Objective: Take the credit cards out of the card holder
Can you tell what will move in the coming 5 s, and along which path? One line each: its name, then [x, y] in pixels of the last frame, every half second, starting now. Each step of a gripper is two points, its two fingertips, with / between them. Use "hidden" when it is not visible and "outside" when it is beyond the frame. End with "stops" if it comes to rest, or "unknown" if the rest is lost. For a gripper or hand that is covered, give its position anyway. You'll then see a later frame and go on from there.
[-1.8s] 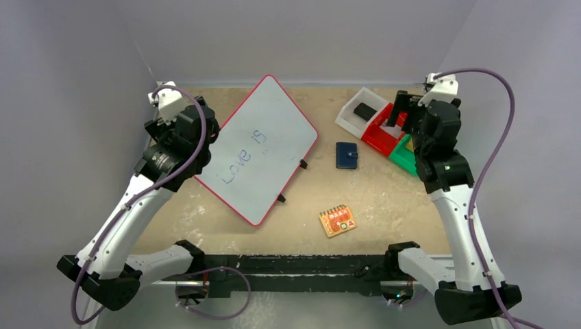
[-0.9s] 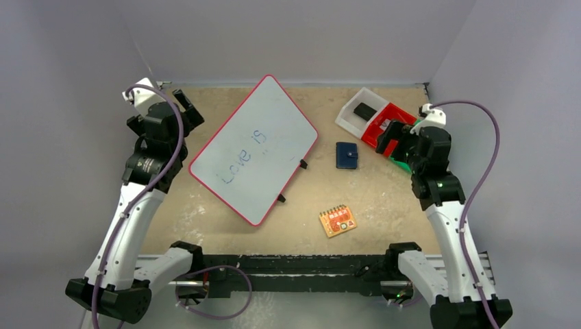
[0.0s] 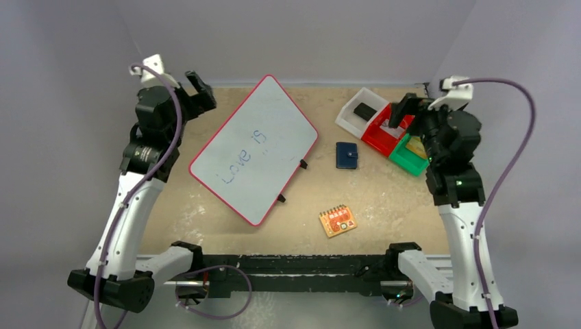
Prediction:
red-framed whiteboard: [254, 150] [254, 150] [254, 150] [248, 148] [234, 145] [217, 141] [206, 139] [197, 137] [190, 132] [185, 127] [179, 122]
robot's left gripper: [180, 98]/[211, 87] [294, 139]/[320, 143] [294, 170]/[319, 171] [292, 174]/[317, 176] [277, 164]/[302, 163] [252, 154]/[277, 151] [270, 163]/[296, 164] [247, 170]/[273, 167] [223, 159]/[248, 155] [226, 157]/[251, 152] [218, 163]/[243, 158]
robot's right gripper: [395, 102]/[427, 105] [388, 137]/[417, 144] [393, 137]/[422, 145] [389, 141]/[417, 150] [388, 142]/[416, 151] [386, 142]/[413, 151] [384, 142]/[412, 150] [383, 142]/[410, 150] [382, 142]/[408, 150] [381, 143]/[407, 152] [375, 147]/[401, 156]

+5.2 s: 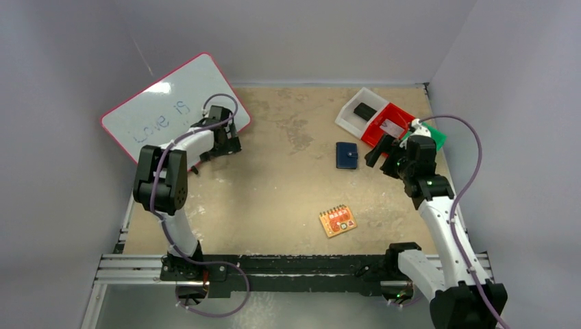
orange spiral notebook: [337, 221] [337, 221] [337, 221] [321, 219] [271, 214] [271, 214] [267, 213] [240, 212] [235, 214] [211, 217] [202, 221]
robot's left gripper: [210, 159]/[234, 152] [222, 156]/[246, 150] [224, 138]/[250, 133] [204, 133]/[232, 125] [213, 142]/[240, 136] [283, 185]/[306, 191] [292, 213]/[315, 222] [249, 199]/[275, 200] [260, 209]/[287, 210] [225, 210]/[251, 201] [216, 209]/[241, 199]
robot's right gripper: [367, 156]/[390, 165] [354, 188]/[372, 199] [342, 208]/[361, 218] [321, 211]/[339, 219] [275, 189]/[298, 191] [335, 174]/[360, 186] [361, 165]/[384, 182] [362, 165]/[386, 181] [358, 161]/[383, 174] [354, 151]/[379, 161] [349, 147]/[367, 153]

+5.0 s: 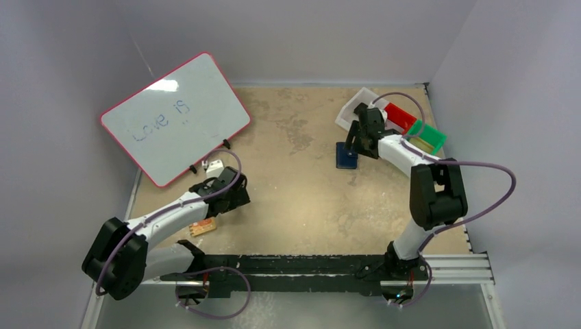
dark blue card holder: [347, 155] [343, 157] [330, 171] [318, 187] [316, 190] [304, 203] [300, 210] stops
white, red and green bin tray: [390, 132] [390, 132] [390, 132] [390, 132] [390, 132] [390, 132] [390, 132] [390, 132] [390, 132] [384, 139] [365, 148]
robot's left gripper: [217, 208]/[242, 199] [229, 188]/[254, 180] [231, 187]/[257, 179] [238, 183]/[264, 177] [251, 180]/[278, 177] [245, 174]/[271, 170] [243, 174]/[270, 168] [239, 171]/[266, 165] [236, 172]/[263, 166] stops
robot's right gripper: [349, 148]/[367, 153] [347, 153]/[354, 155] [335, 172]/[336, 172] [329, 169]/[341, 169] [317, 176]/[330, 177] [293, 196]/[303, 193] [318, 156]/[333, 156] [367, 112]/[384, 118] [363, 129]/[378, 135] [357, 140]/[371, 145] [333, 153]/[347, 156]

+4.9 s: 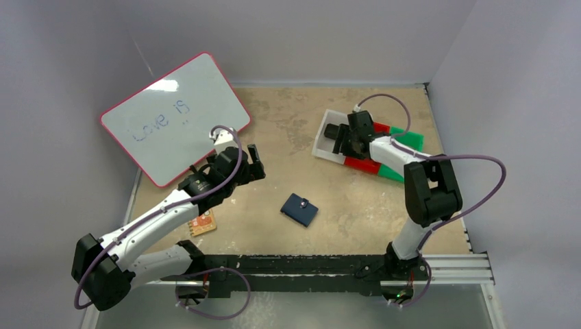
white, red and green bin tray: [369, 147] [351, 152] [323, 153] [310, 153] [311, 153] [312, 153] [316, 153] stops
robot's left gripper: [235, 172]/[262, 166] [233, 171]/[260, 165] [227, 172]/[255, 165] [224, 172]/[252, 164] [223, 173]/[251, 165] [221, 174]/[249, 166] [222, 174]/[249, 165] [220, 172]/[248, 163] [221, 172]/[248, 163] [224, 173]/[251, 164] [242, 179]/[268, 174]
robot's right gripper: [336, 151]/[350, 154] [317, 160]/[332, 162] [291, 163]/[306, 163] [279, 162]/[294, 160] [285, 155]/[303, 153] [288, 157]/[301, 154] [292, 154]/[309, 149] [300, 193]/[315, 187] [296, 204]/[307, 200] [301, 200]/[306, 199] [305, 204]/[308, 204]

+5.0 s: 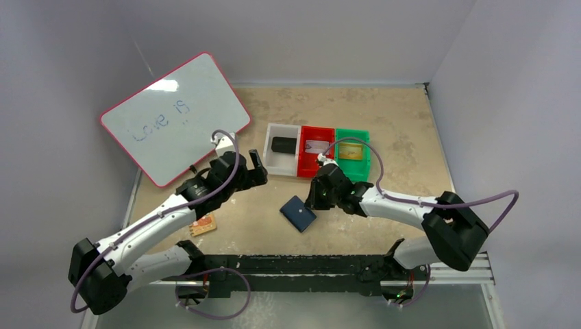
robot's left gripper: [240, 177]/[266, 172] [266, 201]/[290, 197] [271, 205]/[295, 199] [277, 204]/[292, 200] [282, 200]/[283, 199] [266, 201]/[270, 200] [259, 204]/[271, 202] [248, 194]/[266, 190] [252, 194]/[271, 190] [274, 196]/[293, 195] [280, 200]/[298, 199]
robot's right gripper: [305, 204]/[308, 204] [303, 203]/[305, 203] [300, 206]/[301, 206] [298, 205]/[299, 205] [307, 205]/[307, 205] [311, 204]/[312, 204] [307, 205]/[307, 205] [304, 197]/[305, 197] [311, 203]/[312, 204] [322, 210]/[323, 210] [323, 211]/[324, 211]

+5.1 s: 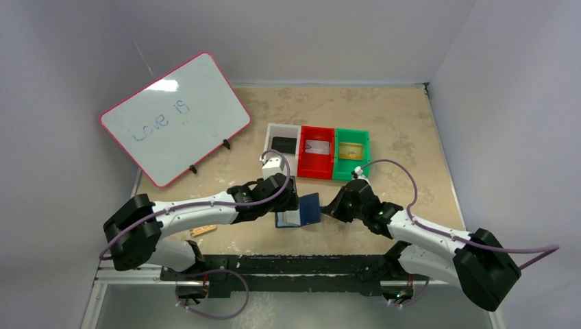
robot's left gripper: [280, 201]/[298, 200] [282, 207]/[299, 206] [282, 213]/[299, 212] [290, 212]/[306, 212] [300, 212]/[314, 212] [309, 211]/[320, 211] [311, 214]/[317, 214] [310, 221]/[318, 222] [310, 224]/[318, 226] [298, 209]/[311, 211] [282, 208]/[295, 209]
robot's right gripper: [323, 211]/[324, 211] [324, 211]/[324, 212] [323, 211]/[324, 212] [323, 211]/[324, 212] [323, 211]/[324, 212] [328, 207]/[332, 210] [326, 203]/[327, 203] [319, 199]/[320, 200] [310, 203]/[311, 203] stops

